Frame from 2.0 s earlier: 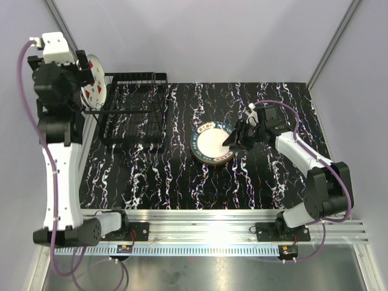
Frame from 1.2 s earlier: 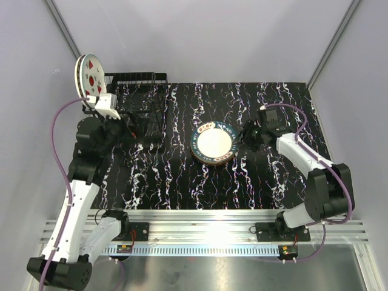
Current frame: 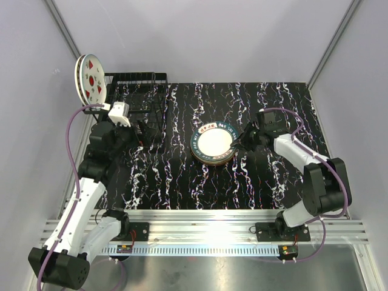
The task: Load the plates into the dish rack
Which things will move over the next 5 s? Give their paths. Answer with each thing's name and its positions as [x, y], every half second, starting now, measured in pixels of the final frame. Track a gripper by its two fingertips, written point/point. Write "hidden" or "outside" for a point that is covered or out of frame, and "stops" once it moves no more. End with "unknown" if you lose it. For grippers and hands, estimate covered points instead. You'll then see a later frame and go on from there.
white plate with green lettered rim: [215, 142] [215, 144] [212, 141] [205, 139] [199, 142] [192, 137] [166, 100] [121, 68] hidden hidden hidden
robot's left gripper: [137, 127]/[156, 130] [142, 131]/[160, 132] [157, 138]/[171, 136] [174, 146]/[185, 142] [181, 143]/[182, 142] [178, 140]/[178, 140] [151, 93]/[151, 93] [104, 67]/[106, 67] [88, 67]/[89, 68] [89, 78]/[90, 78] [87, 72]/[88, 72]
robot's right gripper: [232, 145]/[233, 146] [232, 147]/[233, 148] [230, 145]/[230, 146] [225, 141]/[226, 141] [218, 148]/[218, 148] [216, 147]/[220, 150] [220, 150]/[223, 152] [223, 153]/[223, 153] [222, 155]/[223, 155] stops

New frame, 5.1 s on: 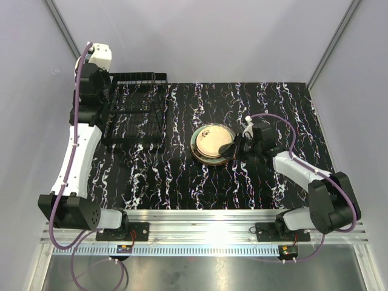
robot's left gripper: [89, 75]/[90, 75] [89, 74]/[90, 74] [88, 74]/[89, 74] [90, 79]/[91, 79] [93, 80]/[94, 80] [93, 80]/[94, 80] [91, 80]/[93, 81] [86, 79]/[94, 81] [80, 77]/[94, 79] [74, 76]/[89, 78] [66, 72]/[89, 73]

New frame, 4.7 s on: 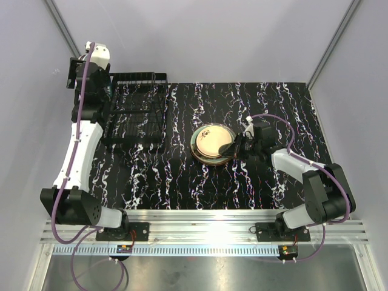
robot's left gripper: [71, 75]/[90, 77] [59, 67]/[87, 66] [90, 76]/[118, 77] [144, 116]/[164, 124] [140, 124]/[161, 130] stops
robot's right gripper: [223, 155]/[224, 155] [221, 153]/[226, 156] [231, 149]/[235, 151] [234, 144]/[238, 147] [231, 143]/[235, 146] [230, 143]/[233, 146] [231, 143]/[231, 144] [233, 144]/[233, 145] [233, 144]/[233, 145] [230, 144]/[235, 147] [228, 147]/[231, 149]

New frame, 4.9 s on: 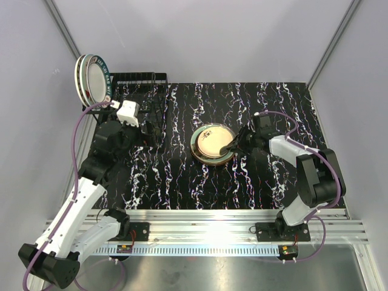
cream plate with flower motif: [216, 142] [216, 142] [219, 143] [221, 144] [219, 140] [201, 141] [198, 141] [180, 125] [150, 94] [118, 71] [109, 76]
robot's left gripper: [137, 124]/[158, 129] [137, 124]/[158, 129] [137, 124]/[159, 129] [137, 124]/[159, 129] [147, 127]/[166, 132] [173, 136]/[186, 140] [181, 139]/[183, 140] [178, 141]/[178, 141] [139, 100]/[139, 100] [103, 76]/[103, 76] [94, 74]/[94, 74]
robot's right gripper: [227, 147]/[231, 150] [229, 147]/[232, 149] [231, 148]/[234, 150] [234, 148]/[235, 148] [233, 143]/[234, 144] [217, 143]/[218, 143] [213, 142]/[214, 142] [210, 144]/[216, 145] [216, 147]/[219, 147] [222, 151]/[222, 151] [221, 154]/[224, 154]

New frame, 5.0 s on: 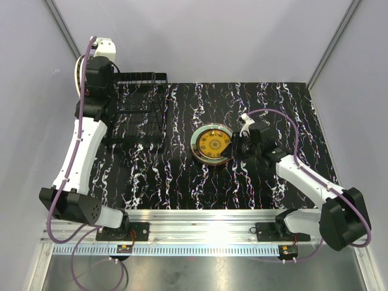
cream plate with flower motif: [108, 77] [107, 81] [107, 84] [107, 85] stops
robot's left gripper: [94, 74]/[94, 74] [96, 81]/[96, 81] [97, 85]/[97, 85] [99, 87]/[99, 87] [100, 88]/[100, 88] [99, 88]/[101, 88] [94, 89]/[104, 90] [93, 88]/[104, 89] [91, 87]/[103, 88] [88, 86]/[99, 87] [88, 86]/[99, 87]

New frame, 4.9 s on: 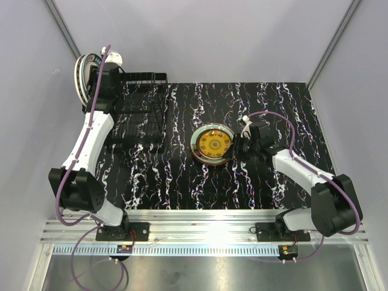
robot's left gripper: [88, 86]/[99, 87] [88, 85]/[103, 86] [74, 75]/[99, 73] [95, 92]/[119, 90] [121, 119]/[142, 118] [123, 118]/[143, 118] [124, 119]/[144, 119] [124, 119]/[144, 119] [140, 122]/[158, 123] [171, 151]/[183, 149] [189, 159]/[197, 156]
robot's right gripper: [223, 157]/[226, 157] [223, 157]/[226, 157] [223, 156]/[228, 157] [231, 151]/[236, 153] [232, 149]/[236, 152] [230, 142]/[233, 144] [230, 145]/[232, 146] [233, 144]/[234, 145] [233, 148]/[233, 149] [230, 151]/[230, 151] [228, 155]/[228, 155]

